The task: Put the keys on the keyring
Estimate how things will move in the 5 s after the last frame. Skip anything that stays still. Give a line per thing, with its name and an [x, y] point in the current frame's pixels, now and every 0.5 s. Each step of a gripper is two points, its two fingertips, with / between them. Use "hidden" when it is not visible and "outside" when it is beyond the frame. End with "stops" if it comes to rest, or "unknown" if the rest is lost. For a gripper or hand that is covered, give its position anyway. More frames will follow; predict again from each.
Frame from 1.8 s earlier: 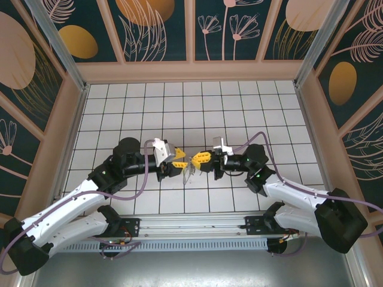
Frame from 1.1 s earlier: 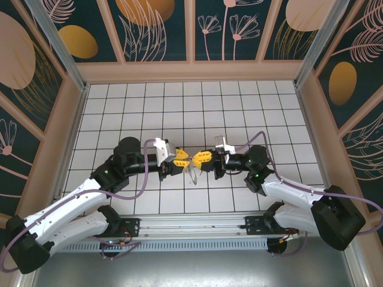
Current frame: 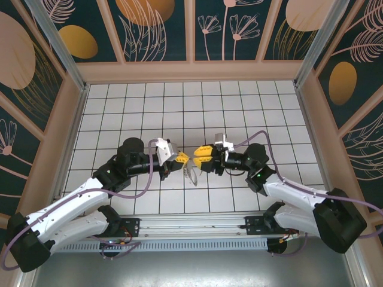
metal keyring plate with small rings: [190, 172] [183, 166] [178, 166] stops
robot's left gripper: [188, 158]/[188, 158] [180, 155]/[180, 155] [175, 156]/[175, 156] stops
robot's right gripper: [194, 159]/[195, 153] [204, 151]/[211, 147] [206, 163]/[214, 161] [202, 164]/[208, 162] [205, 167]/[209, 166] [205, 165]/[210, 163] [204, 163]/[208, 162] [204, 166]/[208, 164] [206, 165]/[209, 164] [207, 166]/[210, 165] [209, 167]/[209, 167]

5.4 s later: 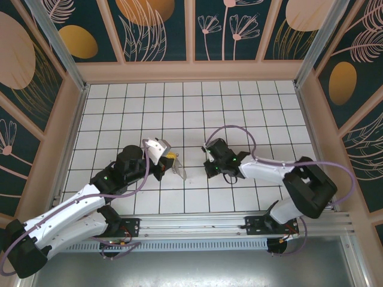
metal keyring plate with small rings: [179, 168] [181, 170] [183, 171] [186, 174] [184, 176] [183, 176] [183, 176] [182, 175] [183, 171] [185, 171] [183, 174]
key with green tag: hidden hidden hidden [191, 170] [187, 169] [185, 169] [185, 168] [184, 167] [186, 162] [187, 164] [187, 170]
robot's left gripper: [175, 156]/[175, 156] [175, 156]/[175, 156] [182, 164]/[182, 164] stops
robot's right gripper: [208, 166]/[208, 166] [199, 162]/[199, 162] [196, 168]/[196, 168] [191, 168]/[191, 168] [188, 165]/[188, 165] [187, 164]/[187, 164] [186, 161]/[186, 161] [186, 160]/[186, 160] [188, 157]/[188, 157] [187, 158]/[187, 158] [193, 158]/[196, 153]

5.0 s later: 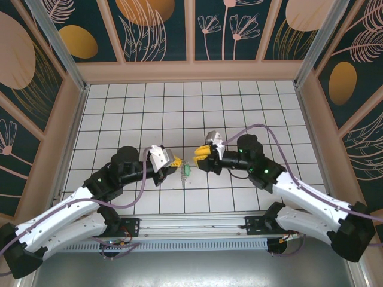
robot's left gripper: [181, 162]/[181, 162] [183, 164]/[183, 164] [184, 165]/[184, 165] [184, 165]/[184, 165] [184, 165]/[184, 165] [184, 166]/[184, 166] [184, 166]/[184, 166] [185, 164]/[185, 165] [184, 157]/[186, 164] [183, 160]/[185, 167] [186, 168]/[186, 168]
robot's right gripper: [193, 158]/[195, 153] [194, 165]/[195, 156] [189, 171]/[189, 165] [188, 172]/[188, 165] [188, 166]/[189, 161] [187, 168]/[188, 162] [187, 168]/[187, 165] [188, 166]/[188, 166] [187, 165]/[187, 165] [187, 168]/[187, 168] [188, 169]/[188, 169]

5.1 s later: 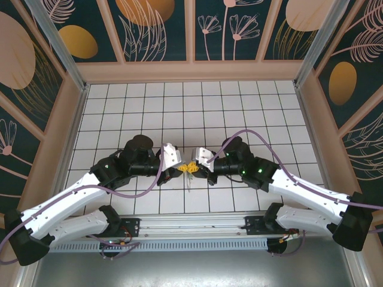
key with green tag: [191, 173] [189, 170] [188, 167] [190, 166] [191, 165] [192, 164] [191, 164] [190, 165] [190, 164] [190, 169] [190, 169]
robot's left gripper: [186, 168]/[186, 168] [185, 167]/[185, 167] [185, 165]/[185, 165] [186, 165]/[186, 165] [185, 163]/[185, 163] [185, 164]/[185, 164] [185, 164]/[185, 164] [184, 159]/[185, 162] [183, 155]/[185, 163] [186, 159]/[187, 165] [187, 163]/[187, 163]
robot's right gripper: [188, 169]/[188, 169] [188, 169]/[188, 167] [187, 169]/[187, 166] [187, 168]/[187, 165] [189, 169]/[190, 160] [189, 167]/[190, 160] [188, 166]/[188, 163] stops

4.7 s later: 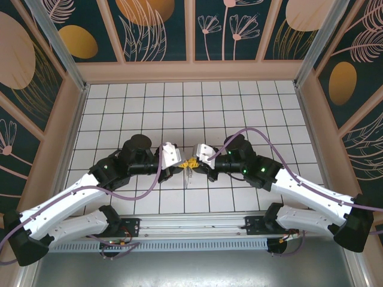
robot's right gripper: [189, 164]/[189, 164] [189, 163]/[189, 163] [189, 165]/[189, 162] [188, 166]/[188, 163] [191, 166]/[192, 160] [191, 164]/[191, 164] [189, 164]/[189, 164] [193, 172]/[195, 162] [193, 167]/[194, 158] [189, 168]/[189, 163] [187, 166]/[187, 166]

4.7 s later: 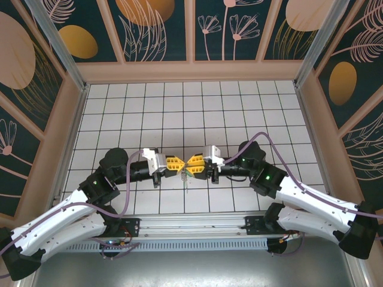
key with green tag: [189, 173] [189, 168] [188, 163] [189, 168] [190, 171] stops
robot's right gripper: [187, 168]/[187, 164] [186, 165]/[186, 165] [188, 158]/[188, 158] [190, 163]/[190, 163] [190, 164]/[190, 164] [188, 163]/[188, 162] [187, 167]/[187, 164] [189, 164]/[189, 164] stops

